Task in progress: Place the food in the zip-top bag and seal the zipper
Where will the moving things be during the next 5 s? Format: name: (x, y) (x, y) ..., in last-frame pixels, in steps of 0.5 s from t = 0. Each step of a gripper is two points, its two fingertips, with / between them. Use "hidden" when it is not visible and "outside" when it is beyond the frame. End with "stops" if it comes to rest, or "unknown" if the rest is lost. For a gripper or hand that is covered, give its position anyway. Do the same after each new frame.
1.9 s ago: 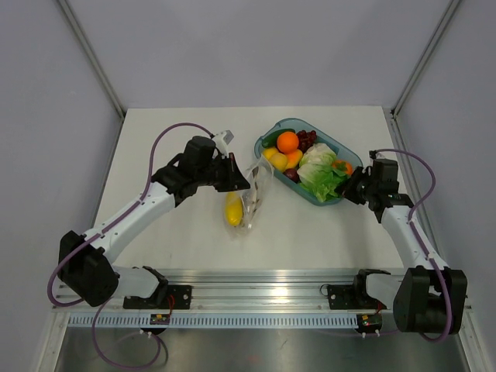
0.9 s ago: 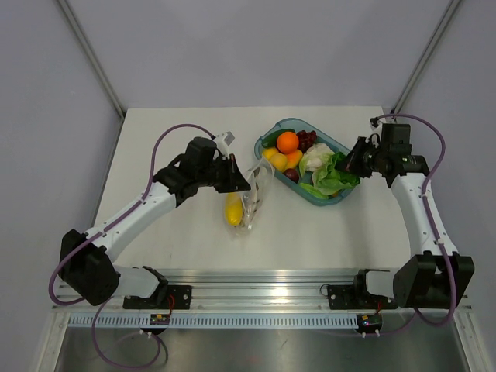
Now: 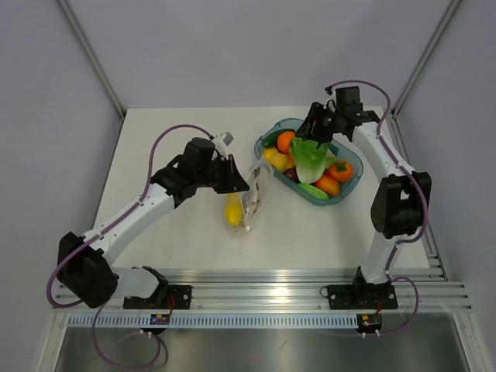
green lettuce head: (308, 160) (307, 156) (306, 156) (306, 156) (307, 154) (318, 141) (289, 139) (270, 166) (280, 175) (274, 162) (262, 183)
robot's left gripper: (249, 188)/(249, 188) (248, 189)/(248, 189) (249, 184)/(249, 184) (251, 179)/(251, 179) (246, 177)/(246, 177) (250, 178)/(250, 178) stops
robot's right gripper: (296, 135)/(306, 139) (292, 116)/(309, 121) (307, 149)/(331, 151) (300, 161)/(324, 162) (309, 158)/(309, 158) (323, 146)/(323, 146) (293, 145)/(293, 145) (275, 175)/(275, 175) (287, 183)/(287, 183) (279, 169)/(279, 169) (268, 185)/(268, 185)

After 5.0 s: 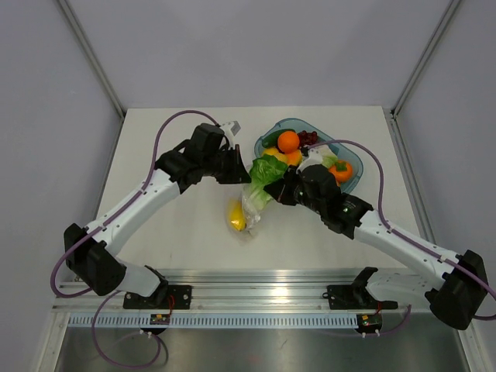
clear zip-top bag: (248, 204) (252, 207) (264, 199) (257, 204) (253, 206) (261, 207) (269, 209) (265, 211) (266, 211) (267, 210) (260, 206)
green lettuce head: (261, 185) (277, 180) (286, 171) (272, 169) (265, 183) (277, 188) (284, 187) (276, 187) (279, 190) (283, 187) (278, 184)
yellow oblong fruit: (236, 215) (240, 217) (252, 215) (246, 216) (242, 221) (247, 222) (257, 224) (255, 225) (256, 223) (257, 220) (250, 212)
grey toy fish: (251, 207) (253, 209) (264, 201) (262, 209) (258, 211) (261, 212) (270, 213) (270, 217) (269, 219) (268, 218) (263, 213)
robot's left gripper: (250, 180)/(250, 180) (252, 179)/(252, 179) (253, 176)/(253, 176) (256, 179)/(256, 179) (254, 181)/(255, 181) (256, 183)/(256, 183) (260, 185)/(260, 185) (263, 187)/(263, 187) (263, 183)/(264, 183) (267, 179)/(267, 179) (267, 179)/(267, 179)
robot's right gripper: (268, 188)/(268, 188) (283, 188)/(283, 188) (291, 179)/(291, 179) (277, 174)/(277, 174) (265, 191)/(265, 191) (278, 198)/(278, 198) (292, 193)/(292, 193) (278, 192)/(278, 192) (281, 199)/(281, 199) (288, 195)/(288, 195) (281, 189)/(281, 189)

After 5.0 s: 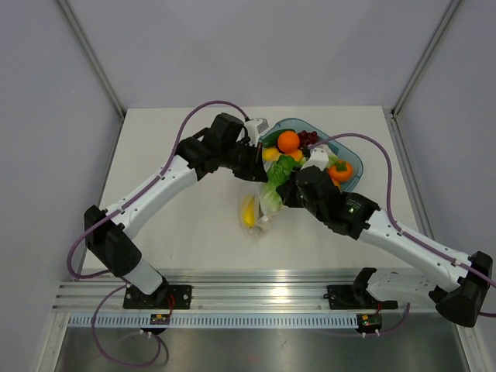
clear zip-top bag: (259, 206) (256, 209) (254, 208) (258, 207) (259, 205) (258, 206) (254, 207) (262, 203) (271, 206) (268, 201) (270, 201)
green lettuce head: (277, 184) (268, 198) (268, 200) (272, 200) (273, 199) (271, 201) (267, 200) (276, 196) (283, 196) (284, 193) (287, 192)
yellow oblong fruit: (249, 212) (244, 215) (243, 212) (246, 209) (247, 206) (244, 208) (241, 208) (252, 204) (259, 209) (255, 204) (256, 205)
grey toy fish: (262, 212) (257, 216) (254, 214) (258, 212) (258, 209) (256, 210) (251, 211) (259, 210) (266, 215) (263, 210) (265, 211)
robot's left gripper: (267, 180)/(268, 180) (269, 184)/(269, 184) (274, 185)/(274, 185) (288, 184)/(288, 184) (290, 182)/(290, 182) (293, 187)/(293, 187) (282, 185)/(282, 185) (283, 176)/(283, 176) stops
robot's right gripper: (281, 189)/(281, 189) (271, 202)/(271, 202) (272, 201)/(272, 201) (281, 201)/(281, 201) (278, 197)/(278, 197) (276, 202)/(276, 202) (264, 204)/(276, 203) (267, 198)/(281, 198) (271, 198)/(287, 197) (277, 194)/(291, 193) (307, 194)/(324, 196)

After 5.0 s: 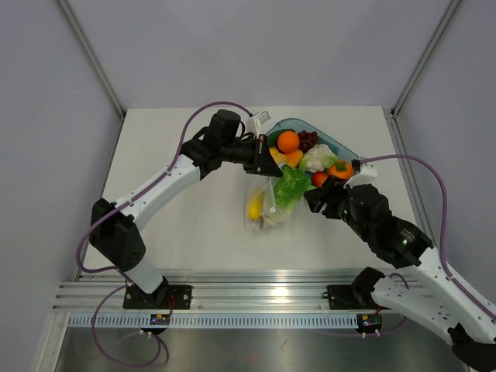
clear zip-top bag: (270, 201) (270, 202) (268, 200) (277, 185) (268, 184) (264, 184) (263, 188) (264, 192) (264, 195) (259, 199) (254, 200)
green lettuce head: (288, 192) (287, 193) (284, 192) (276, 175) (268, 184) (264, 183) (265, 187) (267, 190) (267, 194) (263, 197) (260, 199)
yellow oblong fruit: (256, 205) (257, 206) (253, 204) (271, 211) (253, 206) (248, 204) (245, 202) (246, 203) (246, 205) (243, 209) (236, 206)
grey toy fish: (265, 211) (266, 212) (263, 210) (287, 208) (267, 210) (261, 211) (257, 210) (257, 212) (257, 214) (255, 218) (247, 218)
robot's left gripper: (282, 173)/(282, 173) (281, 173)/(281, 173) (280, 172)/(280, 172) (254, 158)/(254, 158) (251, 165)/(252, 165) (252, 158)/(252, 158) (254, 173)/(254, 173) (257, 169)/(257, 169) (258, 170)/(258, 170) stops
robot's right gripper: (305, 194)/(322, 196) (297, 206)/(311, 210) (294, 209)/(294, 209) (296, 178)/(296, 178) (285, 176)/(285, 176) (277, 176)/(277, 176) (281, 196)/(281, 196) (285, 183)/(294, 184) (275, 178)/(282, 177) (261, 186)/(267, 186) (266, 179)/(273, 179)

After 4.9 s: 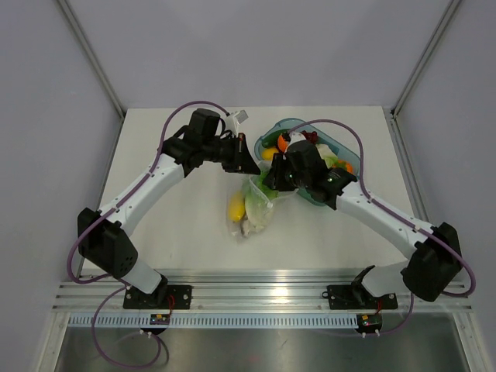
clear zip-top bag: (255, 199) (248, 205) (255, 200) (261, 197) (260, 196) (243, 190) (239, 190) (237, 191) (237, 192) (244, 196) (254, 201)
green lettuce head: (261, 198) (257, 202) (263, 199) (265, 198) (261, 198) (244, 192) (240, 192) (240, 194) (240, 196) (247, 199) (258, 204)
dark red round fruit: hidden hidden hidden (291, 175) (291, 175) (291, 175) (291, 175) (293, 177) (295, 177) (303, 174) (311, 168)
yellow oblong fruit: (236, 206) (233, 205) (240, 201) (240, 201) (235, 203) (219, 195) (216, 198) (214, 200) (213, 201) (220, 202) (229, 203)
grey toy fish: (248, 218) (241, 219) (246, 215) (245, 215) (243, 216) (226, 209) (224, 211) (222, 213) (222, 214) (226, 217) (234, 220)
robot's left gripper: (260, 172)/(261, 172) (262, 171)/(262, 171) (264, 171)/(264, 171) (263, 171)/(263, 171) (256, 170)/(256, 170) (237, 164)/(238, 164) (233, 164)/(233, 164) (232, 166)/(233, 166) (233, 166)/(233, 166) (243, 171)/(243, 171) (257, 176)/(257, 176)
robot's right gripper: (264, 182)/(271, 182) (263, 198)/(268, 198) (262, 191)/(268, 191) (288, 186)/(305, 188) (310, 174)/(329, 178) (310, 164)/(328, 167) (283, 172)/(301, 171) (285, 174)/(302, 172) (289, 172)/(302, 172) (300, 166)/(314, 168) (309, 161)/(323, 164)

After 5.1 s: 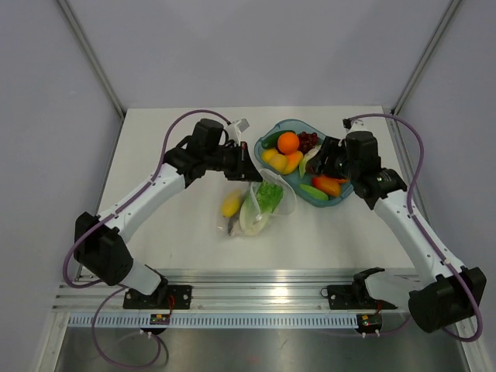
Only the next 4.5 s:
dark red round fruit: (313, 167) (288, 186) (273, 194) (266, 193) (272, 197) (263, 195) (251, 189) (259, 195) (275, 198) (284, 203)
yellow oblong fruit: (232, 203) (238, 202) (240, 199) (239, 195) (247, 196) (248, 191) (247, 180) (248, 187) (244, 194) (240, 198)
grey toy fish: (236, 221) (242, 219) (243, 216) (240, 213) (246, 213) (242, 204) (237, 187) (239, 199) (241, 210) (241, 216)
robot's left gripper: (262, 178)/(262, 178) (271, 174)/(271, 174) (273, 174)/(273, 174) (274, 174)/(274, 174) (277, 176)/(277, 176) (277, 171)/(277, 171) (275, 172)/(275, 172) (271, 171)/(271, 171) (267, 170)/(267, 170) (266, 172)/(266, 172)
robot's right gripper: (311, 162)/(325, 165) (289, 183)/(301, 184) (267, 190)/(277, 192) (257, 188)/(267, 192) (262, 191)/(276, 197) (268, 191)/(270, 192) (257, 195)/(258, 195) (266, 187)/(270, 188) (291, 199)/(308, 201) (292, 205)/(306, 208)

